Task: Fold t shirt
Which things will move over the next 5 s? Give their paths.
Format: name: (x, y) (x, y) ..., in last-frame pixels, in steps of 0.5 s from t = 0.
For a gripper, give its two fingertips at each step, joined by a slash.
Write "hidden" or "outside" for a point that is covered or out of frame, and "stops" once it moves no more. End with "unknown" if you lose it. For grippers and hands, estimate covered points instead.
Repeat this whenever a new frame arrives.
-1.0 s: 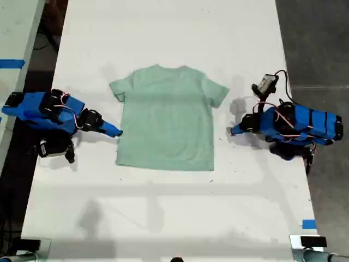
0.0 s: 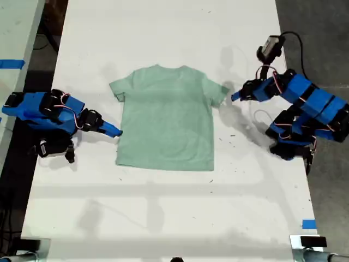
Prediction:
mint green t-shirt: (167, 118) (167, 118) (167, 119) (168, 120) (168, 120) (168, 120) (166, 123) (165, 124) (163, 126) stops
robot's right gripper: (238, 98)/(243, 99) (228, 85)/(237, 87) (226, 86)/(233, 88) (223, 89)/(225, 89) (222, 88)/(230, 88) (228, 99)/(231, 99) (192, 104)/(193, 104) (181, 122)/(189, 119) (217, 109)/(217, 109) (228, 131)/(228, 131) (227, 131)/(228, 131)

